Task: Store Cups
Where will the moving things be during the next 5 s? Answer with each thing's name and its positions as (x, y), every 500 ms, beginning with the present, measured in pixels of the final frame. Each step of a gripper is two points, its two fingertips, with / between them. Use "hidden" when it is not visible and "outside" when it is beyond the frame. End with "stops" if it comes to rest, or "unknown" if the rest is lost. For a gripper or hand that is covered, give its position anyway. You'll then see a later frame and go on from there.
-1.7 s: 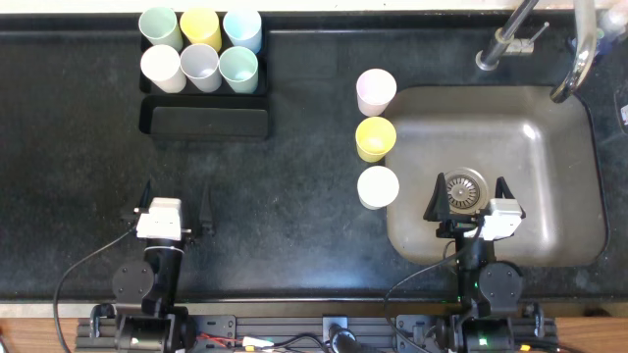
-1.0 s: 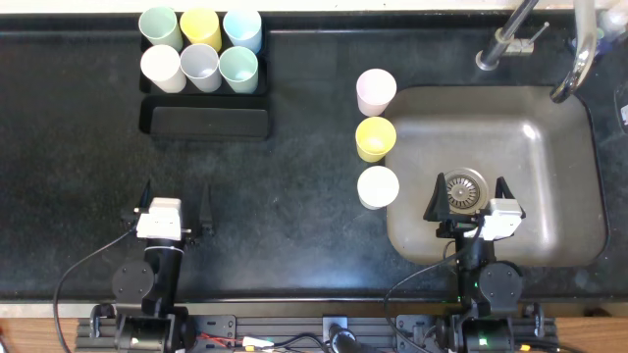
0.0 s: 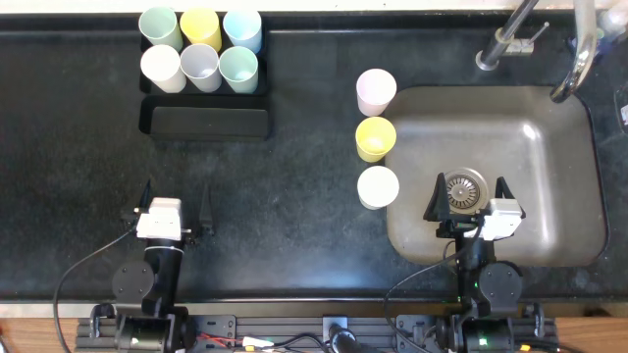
pink cup: (376, 92) (376, 92) (376, 92) (376, 92) (376, 92) (375, 92) (374, 94) (368, 95) (205, 65) (143, 84) (147, 98)
robot's left gripper: (149, 180)/(203, 184) (162, 107)/(216, 116) (299, 75)/(353, 76) (319, 93)/(370, 90) (325, 89)/(373, 84) (326, 96)/(372, 90) (350, 92)/(351, 92) (349, 90)/(350, 90) (193, 41)/(193, 40) (137, 115)/(137, 115) (124, 110)/(124, 110)

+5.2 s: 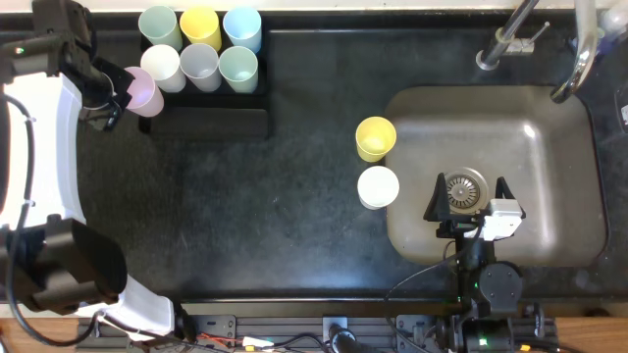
pink cup: (140, 92) (149, 96) (154, 102) stops
yellow cup: (375, 139) (375, 139) (375, 139) (375, 139) (375, 139) (375, 139) (375, 139) (375, 139) (375, 139) (370, 137) (344, 122)
robot's left gripper: (122, 107)/(122, 107) (130, 110)/(131, 109) (136, 113)/(136, 113) (137, 127)/(148, 109) (132, 129)/(157, 88) (311, 146)/(361, 137) (323, 156)/(371, 150) (326, 154)/(373, 148) (320, 140)/(366, 131) (330, 142)/(356, 137) (336, 124)/(337, 124)

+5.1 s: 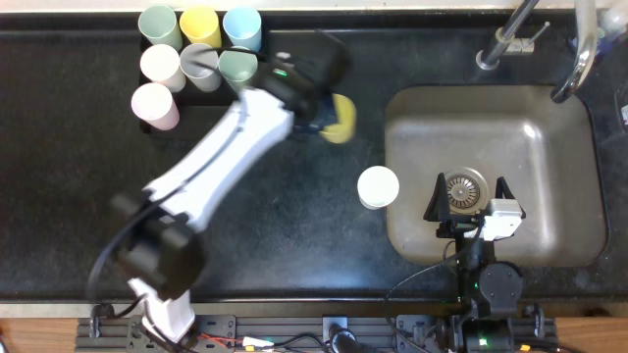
yellow cup: (338, 119) (197, 79) (196, 87) (196, 95) (198, 101) (198, 106) stops
robot's left gripper: (314, 119)/(315, 119) (173, 92)/(174, 92) (172, 105)/(173, 104) (176, 104)/(176, 103) (178, 112)/(178, 112) (180, 117)/(181, 116) (168, 129)/(193, 102) (150, 120)/(183, 81) (108, 222)/(156, 185) (117, 156)/(177, 156) (143, 168)/(199, 173)

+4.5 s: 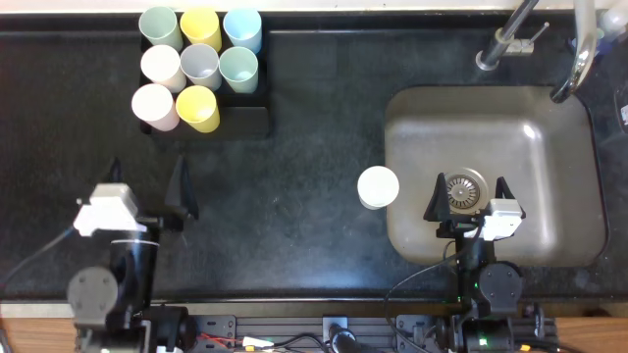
robot's left gripper: (117, 156)/(177, 156) (143, 168)/(199, 173) (153, 180)/(206, 184) stops
robot's right gripper: (443, 175)/(497, 177) (443, 175)/(497, 177) (443, 175)/(497, 177) (443, 175)/(497, 177) (443, 175)/(497, 177) (443, 175)/(497, 177) (446, 176)/(503, 179) (482, 94)/(557, 96) (417, 186)/(472, 162) (394, 195)/(435, 167) (392, 182)/(431, 157)

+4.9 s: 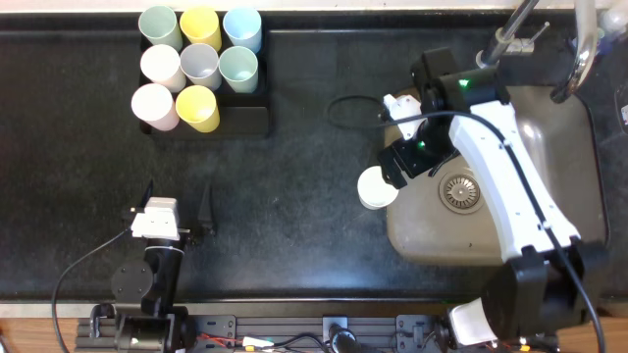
white cup: (378, 187) (378, 187) (378, 187) (370, 187) (350, 140) (285, 78) (254, 111) (249, 105) (249, 107) (252, 114) (251, 115)
robot's right gripper: (390, 180)/(430, 155) (393, 184)/(431, 160) (391, 179)/(426, 154) (399, 173)/(400, 173) (378, 155)/(378, 155) (305, 69)/(305, 68) (272, 96)/(272, 96) (266, 92)/(266, 92) (265, 94)/(265, 94) (267, 102)/(267, 102) (266, 104)/(266, 104)

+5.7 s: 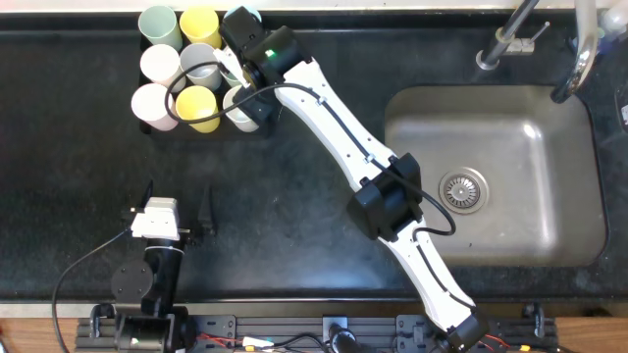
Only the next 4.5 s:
robot's right gripper: (255, 113)/(275, 88) (256, 77)/(291, 43) outside (463, 115)/(530, 117) (442, 183)/(498, 184) (442, 192)/(497, 193) (452, 170)/(508, 174) (447, 174)/(501, 178) stops

